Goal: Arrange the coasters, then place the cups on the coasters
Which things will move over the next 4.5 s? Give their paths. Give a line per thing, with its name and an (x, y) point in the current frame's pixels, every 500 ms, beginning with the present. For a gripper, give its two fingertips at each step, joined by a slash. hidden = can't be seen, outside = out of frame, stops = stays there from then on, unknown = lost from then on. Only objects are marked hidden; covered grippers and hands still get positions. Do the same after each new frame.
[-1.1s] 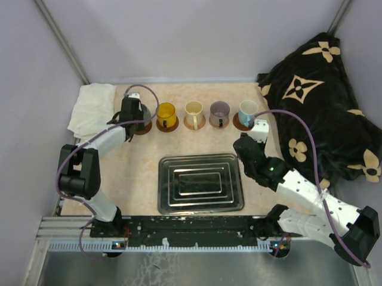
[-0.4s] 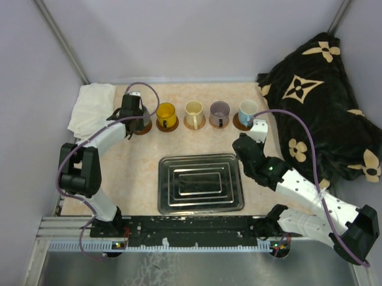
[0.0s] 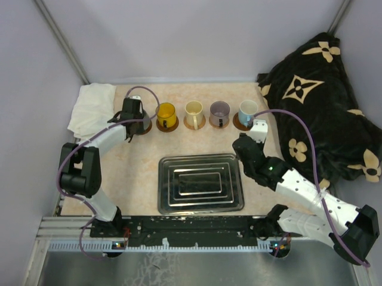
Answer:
robot's left gripper: (136, 129)/(140, 128) (136, 128)/(139, 128) (136, 129)/(139, 129) (136, 129)/(140, 129) (132, 129)/(141, 127) (130, 127)/(142, 125) (121, 119)/(141, 115) (109, 124)/(130, 119) (94, 139)/(115, 130) (80, 150)/(102, 137)
robot's right gripper: (243, 145)/(252, 146) (243, 145)/(252, 146) (242, 146)/(251, 147) (242, 146)/(251, 147) (241, 147)/(250, 147) (241, 147)/(250, 148) (237, 146)/(257, 148) (266, 135)/(288, 145) (285, 133)/(304, 148) (285, 133)/(305, 148)

